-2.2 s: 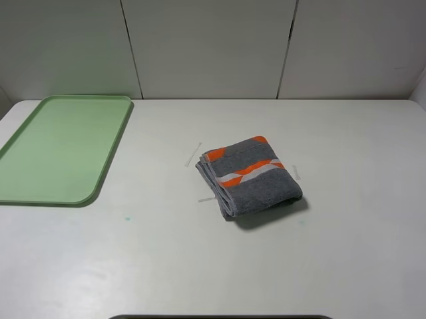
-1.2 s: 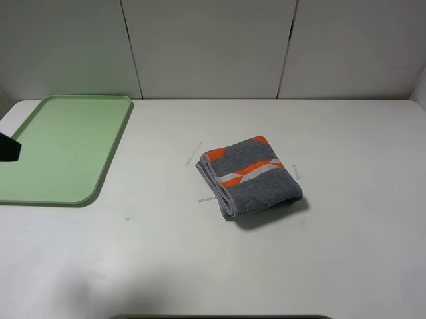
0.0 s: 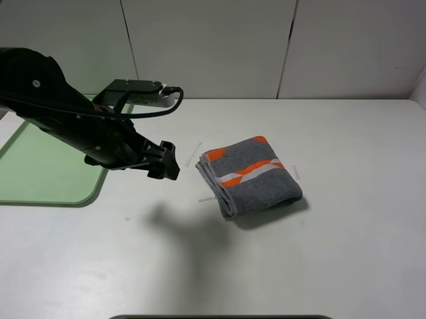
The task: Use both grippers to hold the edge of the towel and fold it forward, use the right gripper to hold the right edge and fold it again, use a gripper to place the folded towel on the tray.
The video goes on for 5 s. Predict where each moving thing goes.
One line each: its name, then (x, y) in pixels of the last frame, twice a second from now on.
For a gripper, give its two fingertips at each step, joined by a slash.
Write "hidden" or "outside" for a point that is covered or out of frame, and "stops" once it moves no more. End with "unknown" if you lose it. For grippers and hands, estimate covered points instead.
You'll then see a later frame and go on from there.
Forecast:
folded gray towel with orange and white stripes: (249, 177) (249, 177) (249, 177) (249, 177) (250, 176) (251, 176) (241, 176) (212, 174) (176, 163) (137, 148) (111, 143)
black robot gripper: (178, 173)/(175, 176) (202, 180)/(194, 184) (226, 187)/(214, 193) (239, 191)/(226, 197) (240, 190)/(230, 196) (240, 190)/(234, 194) (227, 185)/(222, 190) (195, 175)/(191, 180) (162, 160)/(158, 166) (125, 144)/(121, 149) (97, 139)/(93, 144)

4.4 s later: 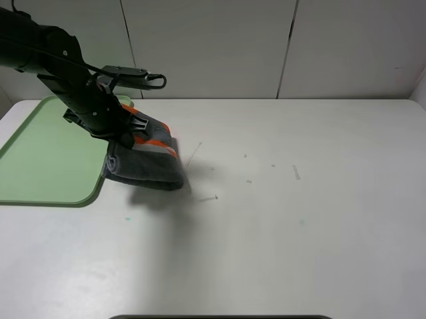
folded gray towel with orange and white stripes: (142, 149) (116, 144) (89, 138) (68, 136) (59, 140) (53, 147) (52, 149) stops
black robot gripper: (130, 145)/(126, 150) (102, 140)/(99, 145) (74, 135)/(71, 141) (52, 134)/(49, 139) (43, 136)/(40, 141) (53, 136)/(36, 146) (44, 131)/(30, 140) (29, 126)/(23, 130) outside outside outside

